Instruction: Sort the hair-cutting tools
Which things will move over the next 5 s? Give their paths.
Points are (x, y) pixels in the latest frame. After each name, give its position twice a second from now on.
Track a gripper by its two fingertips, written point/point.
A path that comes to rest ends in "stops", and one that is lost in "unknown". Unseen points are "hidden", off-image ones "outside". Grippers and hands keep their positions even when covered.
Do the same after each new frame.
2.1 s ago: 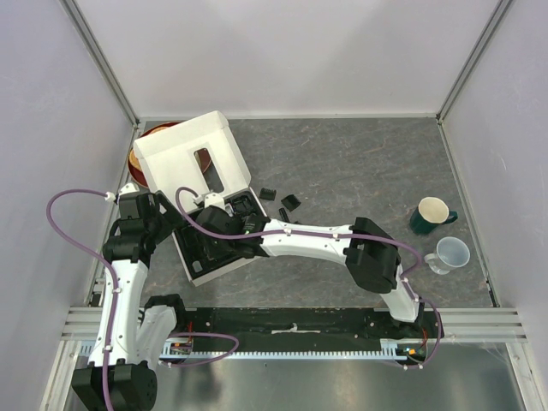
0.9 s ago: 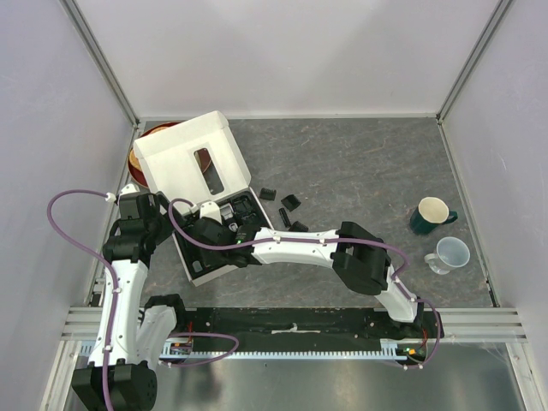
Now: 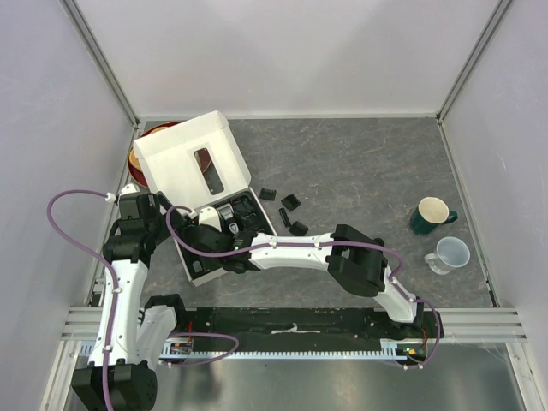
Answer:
robot's right gripper: (206, 257)/(206, 257) (204, 258)/(207, 257) (205, 260)/(209, 258) (208, 252)/(214, 249) (205, 251)/(206, 250) (202, 255)/(203, 255) (205, 254)/(206, 254) (206, 255)/(206, 255) (209, 255)/(209, 255) stops

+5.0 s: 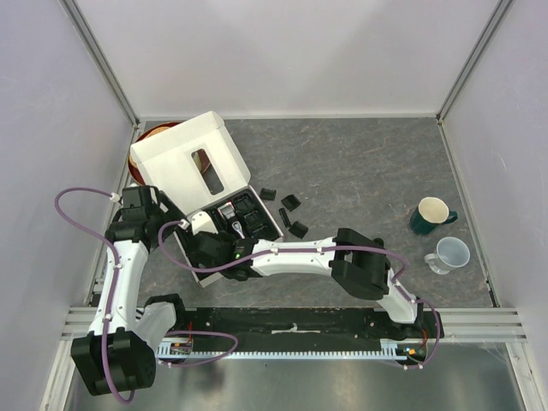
robot's left gripper: (163, 238)/(183, 219) (163, 238)/(184, 219) (163, 238)/(184, 219) (163, 238)/(183, 219) (163, 238)/(183, 219) (163, 238)/(183, 219) (163, 238)/(183, 219) (170, 234)/(190, 216) stops
robot's right gripper: (207, 255)/(211, 252) (207, 251)/(207, 251) (209, 252)/(209, 252) (209, 254)/(209, 254) (209, 253)/(209, 253) (210, 250)/(210, 250) (207, 240)/(214, 237) (260, 206)/(277, 204) (337, 210)/(364, 216) (367, 237)/(389, 250) (365, 248)/(381, 259)

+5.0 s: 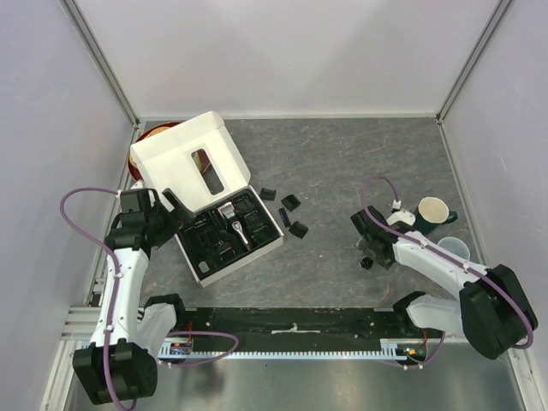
bundled black cable: (372, 253) (355, 236) (260, 233) (210, 234) (201, 234) (200, 233) (199, 232) stops
robot's left gripper: (172, 233)/(193, 215) (171, 233)/(192, 215) (167, 234)/(189, 216) (152, 236)/(174, 216) (144, 241)/(167, 219) (140, 237)/(162, 215) (141, 234)/(163, 212) (155, 238)/(176, 216) (176, 245)/(194, 225) (170, 232)/(188, 213) (174, 221)/(192, 203)
robot's right gripper: (365, 248)/(381, 259) (356, 237)/(356, 237) (256, 213)/(256, 213) (202, 230)/(202, 230) (197, 229)/(197, 229) (204, 230)/(204, 229) (200, 234)/(204, 220) (217, 204)/(229, 192) (286, 191)/(295, 189) (276, 219)/(283, 217) (277, 218)/(284, 215)

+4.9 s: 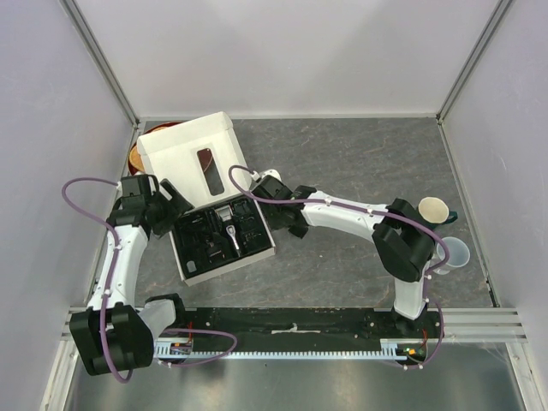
small black cleaning brush: hidden (284, 217) (284, 217) (272, 205) (243, 197) (214, 216) (208, 221) stops
robot's right gripper: (273, 223)/(281, 220) (282, 212)/(290, 209) (283, 217)/(286, 215) (282, 207)/(282, 207) (242, 190)/(242, 190) (215, 210)/(215, 210) (208, 216)/(208, 216) (209, 216)/(209, 216) (212, 217)/(213, 217) (207, 219)/(216, 215) (213, 217)/(215, 217)

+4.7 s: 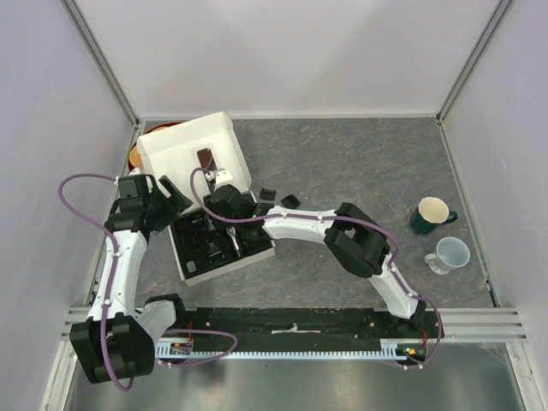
robot's left gripper: (171, 219)/(190, 202) (171, 219)/(190, 202) (171, 219)/(190, 202) (172, 218)/(191, 202) (194, 211)/(212, 199) (255, 221)/(275, 215) (287, 229)/(304, 220) (285, 239)/(302, 225) (288, 234)/(303, 221) (289, 231)/(300, 220) (290, 234)/(305, 222)
robot's right gripper: (207, 218)/(216, 214) (213, 217)/(214, 217) (215, 222)/(215, 222) (215, 221)/(217, 220) (254, 188)/(266, 186) (315, 210)/(324, 210) (321, 215)/(328, 215) (318, 216)/(325, 217) (312, 216)/(318, 216) (304, 220)/(310, 220) (306, 221)/(312, 222)

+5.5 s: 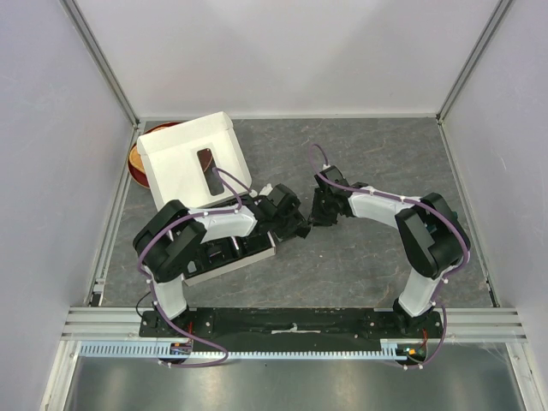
black comb guard: (301, 230) (305, 234) (307, 236) (308, 235) (309, 234) (309, 233) (304, 237) (301, 237) (290, 230) (264, 229) (253, 236)
robot's left gripper: (295, 235)/(307, 225) (297, 231)/(303, 226) (300, 231)/(307, 228) (300, 234)/(307, 233) (305, 236)/(306, 236) (306, 234)/(310, 233) (302, 234)/(309, 232) (304, 233)/(306, 233) (298, 222)/(298, 222) (262, 229)/(262, 229) (260, 234)/(260, 234)
robot's right gripper: (308, 223)/(313, 224) (315, 234)/(317, 234) (315, 235)/(317, 236) (313, 232)/(315, 233) (313, 228)/(315, 229) (312, 229)/(313, 230) (310, 236)/(312, 237) (308, 237)/(310, 238) (316, 219)/(322, 222) (316, 223)/(321, 226) (315, 225)/(320, 228)

